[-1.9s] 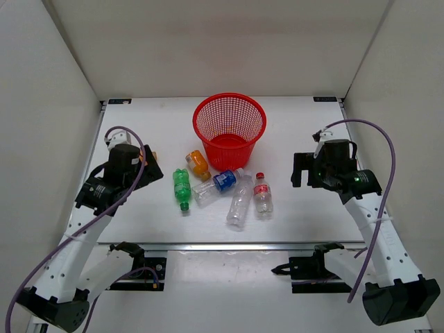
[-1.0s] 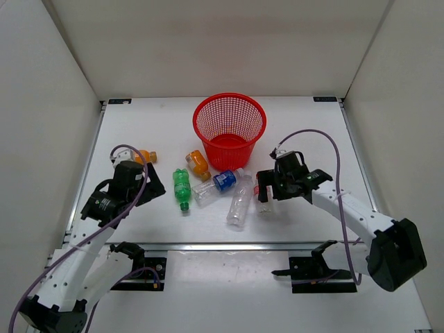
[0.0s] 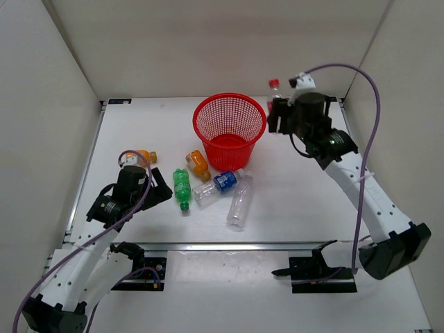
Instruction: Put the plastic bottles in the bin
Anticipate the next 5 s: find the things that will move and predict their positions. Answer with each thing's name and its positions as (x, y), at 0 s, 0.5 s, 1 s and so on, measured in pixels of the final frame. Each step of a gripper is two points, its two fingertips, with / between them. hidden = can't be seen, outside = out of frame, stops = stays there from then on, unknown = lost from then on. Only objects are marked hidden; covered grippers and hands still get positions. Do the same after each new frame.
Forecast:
clear bottle with red cap and label: (277, 106) (236, 137) (227, 144) (227, 145) hidden hidden (227, 145) stops
clear unlabeled bottle: (240, 201) (240, 201) (240, 201) (242, 199) (256, 180) (254, 133) (237, 128) (241, 136) (233, 142) stops
clear bottle with blue label: (218, 187) (218, 187) (218, 187) (218, 187) (218, 188) (219, 189) (219, 189) (219, 189) (219, 189) (220, 188) (245, 192)
robot's left gripper: (149, 201)/(171, 191) (152, 204)/(174, 196) (194, 190)/(217, 193) (230, 196)/(251, 204) (243, 199)/(257, 206) (251, 131)/(270, 136) (219, 105)/(242, 103) (201, 118)/(228, 116) (130, 181)/(156, 171) (127, 189)/(153, 180) (128, 192)/(154, 183)
robot's right gripper: (268, 119)/(283, 117) (220, 133)/(236, 126) (247, 118)/(271, 111) (316, 160)/(342, 167) (322, 169)/(347, 178) (314, 178)/(337, 190) (288, 184)/(312, 187) (256, 193)/(278, 194) (220, 185)/(241, 191) (211, 182)/(230, 193) (224, 188)/(236, 195)

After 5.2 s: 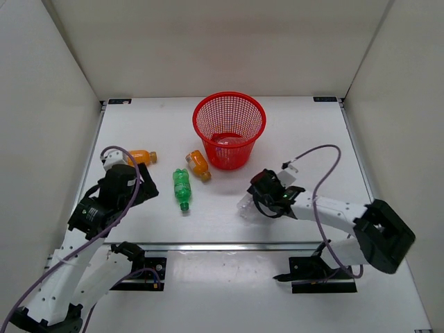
clear bottle with blue label: (261, 195) (271, 132) (240, 101) (232, 123) (230, 121) (234, 123) (238, 124) (241, 128) (241, 128) (243, 127) (246, 125)
green bottle: (182, 189) (182, 189) (182, 189) (182, 189) (179, 181) (182, 151) (219, 98) (223, 130) (224, 130) (226, 130) (228, 127)
robot's left gripper: (130, 194)/(155, 184) (140, 198)/(164, 188) (149, 200)/(172, 190) (162, 194)/(183, 186) (175, 194)/(192, 190) (172, 149)/(190, 142) (219, 102)/(243, 99) (185, 132)/(211, 128) (123, 189)/(146, 175) (128, 203)/(151, 190) (129, 202)/(153, 189)
robot's right gripper: (253, 187)/(264, 196) (284, 107)/(299, 111) (219, 116)/(231, 108) (234, 111)/(256, 97) (280, 136)/(305, 131) (297, 165)/(321, 167) (294, 168)/(318, 168) (251, 185)/(270, 170) (201, 197)/(213, 179) (189, 175)/(206, 162) (186, 163)/(202, 154)

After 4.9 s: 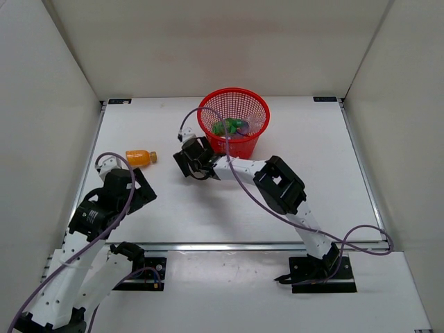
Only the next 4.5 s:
orange bottle: hidden (193, 155) (222, 91) (244, 128) (250, 128) stops
orange bottle: (141, 158) (141, 158) (141, 158) (141, 158) (141, 158) (140, 161) (162, 143) (211, 95) (213, 113) (215, 124)
robot's left gripper: (129, 204)/(153, 191) (129, 198)/(152, 184) (139, 195)/(160, 181) (140, 184)/(155, 166) (132, 169)/(142, 149) (132, 169)/(137, 149) (144, 159)/(152, 144) (207, 75)/(226, 65) (203, 97)/(228, 91) (156, 153)/(181, 145)
robot's right gripper: (186, 165)/(203, 155) (184, 163)/(195, 157) (213, 94)/(227, 89) (232, 111)/(253, 106) (270, 111)/(295, 106) (318, 120)/(347, 125) (332, 140)/(359, 147) (324, 165)/(349, 174) (324, 166)/(349, 175) (303, 182)/(326, 186)

